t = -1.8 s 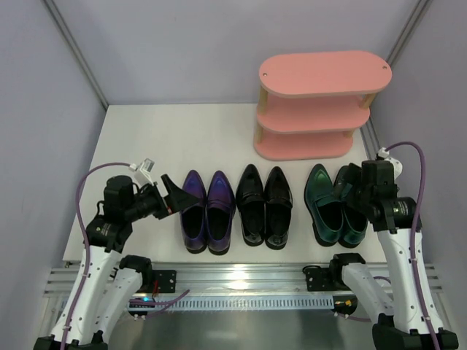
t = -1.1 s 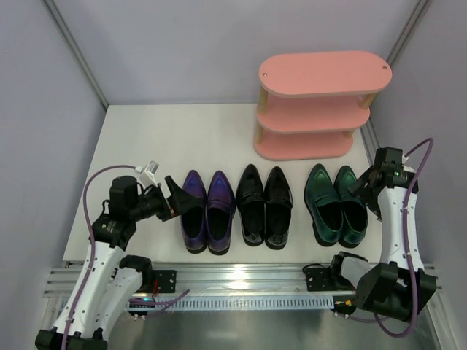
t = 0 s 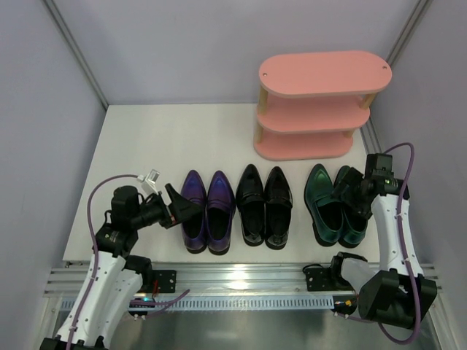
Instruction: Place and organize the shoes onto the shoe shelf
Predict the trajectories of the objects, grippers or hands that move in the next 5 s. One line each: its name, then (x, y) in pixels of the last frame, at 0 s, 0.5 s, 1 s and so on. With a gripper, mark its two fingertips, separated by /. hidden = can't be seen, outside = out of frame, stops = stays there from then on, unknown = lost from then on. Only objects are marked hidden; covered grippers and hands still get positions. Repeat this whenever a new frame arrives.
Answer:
green loafer: (323, 205) (323, 205) (317, 204) (313, 204) (312, 204) (312, 204) (312, 205) (312, 204) (313, 193) (307, 177) (300, 163)
green loafer: (351, 206) (350, 207) (344, 212) (340, 214) (338, 215) (337, 216) (335, 217) (335, 216) (339, 202) (334, 183) (327, 166)
robot's right gripper: (333, 198)/(352, 213) (330, 213)/(346, 227) (326, 219)/(327, 220) (311, 221)/(318, 225) (308, 222)/(319, 229) (305, 225)/(317, 231) (304, 225)/(315, 232) (313, 230)/(314, 231) (318, 220)/(320, 220) (316, 204)/(317, 204) (312, 185)/(314, 185)

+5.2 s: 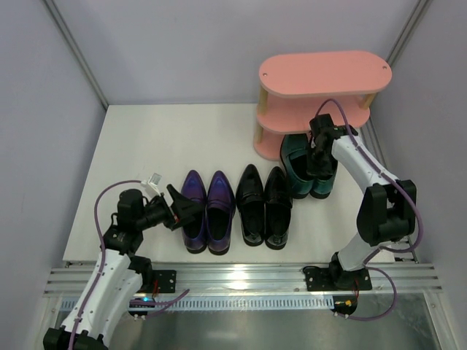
green loafer: (297, 158) (298, 149) (294, 138) (295, 137) (295, 136) (295, 136) (295, 138) stops
green loafer: (323, 160) (325, 148) (318, 137) (319, 138) (319, 137) (319, 138) (320, 140) (321, 142) (321, 142) (321, 141) (322, 138)
robot's right gripper: (311, 181)/(313, 181) (315, 169)/(317, 169) (308, 156)/(309, 156) (308, 156)/(309, 156) (307, 155)/(309, 155) (301, 154)/(314, 156) (300, 145)/(316, 149) (322, 167)/(323, 167) (308, 187)/(329, 194) (304, 177)/(324, 184) (312, 174)/(318, 176)

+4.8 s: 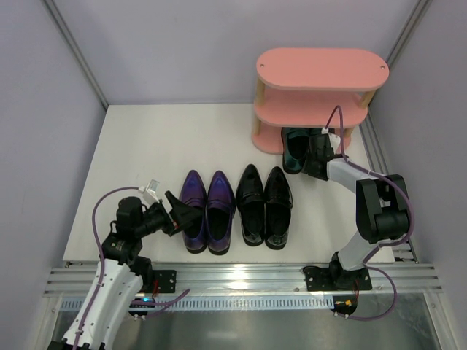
green loafer: (296, 140) (296, 140) (296, 140) (296, 140) (296, 140) (296, 139) (296, 136) (296, 134) stops
green loafer: (321, 140) (324, 135) (326, 131) stops
robot's right gripper: (309, 171)/(320, 175) (318, 171)/(322, 172) (324, 149)/(329, 150) (313, 159)/(325, 162) (288, 174)/(304, 176) (284, 170)/(299, 173) (289, 167)/(302, 169) (295, 157)/(308, 160) (298, 149)/(311, 152) (284, 173)/(303, 173) (267, 233)/(290, 227)

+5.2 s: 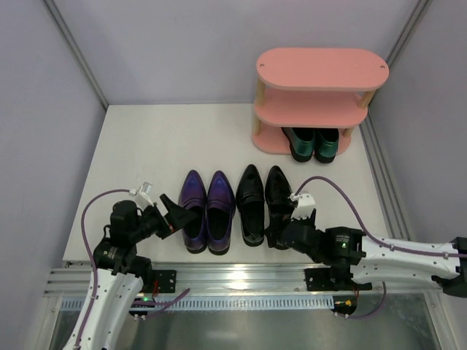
black glossy loafer: (279, 208) (290, 207) (291, 208) (291, 208) (290, 208) (294, 206) (297, 208) (300, 210) (303, 212) (298, 216) (292, 221)
robot's right gripper: (266, 232)/(292, 227) (280, 231)/(308, 232) (278, 231)/(305, 233) (273, 235)/(298, 242) (270, 225)/(293, 234) (278, 227)/(297, 234) (285, 232)/(306, 236) (289, 235)/(316, 241) (295, 231)/(308, 235) (287, 236)/(301, 236) (292, 227)/(307, 225)

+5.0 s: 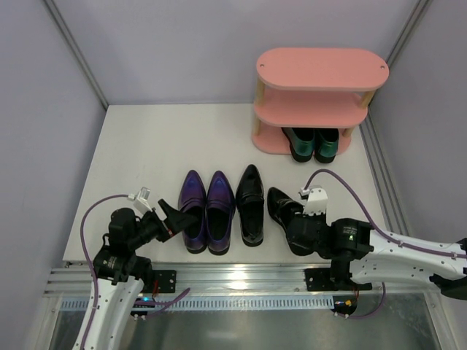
black glossy loafer: (291, 221) (296, 221) (290, 222) (292, 221) (299, 203) (315, 168) (319, 140) (328, 118) (326, 107) (327, 104) (329, 104)
robot's left gripper: (184, 226)/(196, 217) (184, 226)/(195, 217) (184, 226)/(195, 217) (184, 226)/(195, 217) (184, 226)/(195, 217) (184, 224)/(196, 215) (184, 218)/(196, 209) stops
robot's right gripper: (293, 227)/(308, 225) (299, 225)/(312, 225) (284, 239)/(305, 239) (295, 237)/(296, 237) (297, 217)/(299, 217) (318, 188)/(320, 188) (323, 152)/(325, 152) (332, 126)/(334, 126) (330, 108)/(332, 108) (332, 110)/(334, 110) (332, 104)/(337, 104)

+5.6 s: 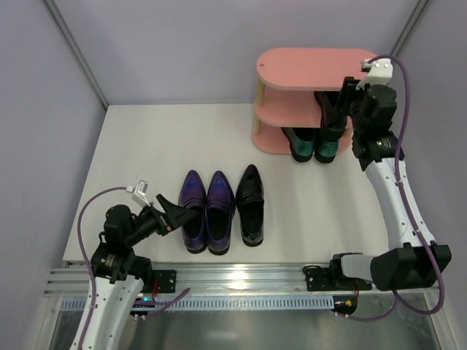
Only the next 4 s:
black glossy loafer: (251, 206) (251, 206) (251, 206) (253, 205) (259, 200) (271, 191) (298, 167) (297, 145) (296, 123)
robot's right gripper: (343, 91)/(361, 92) (279, 160)/(299, 156) (240, 223)/(266, 215) (238, 225)/(264, 220) (247, 219)/(258, 217) (271, 209)/(282, 207) (302, 183)/(315, 182) (297, 156)/(309, 156) (299, 129)/(311, 130)

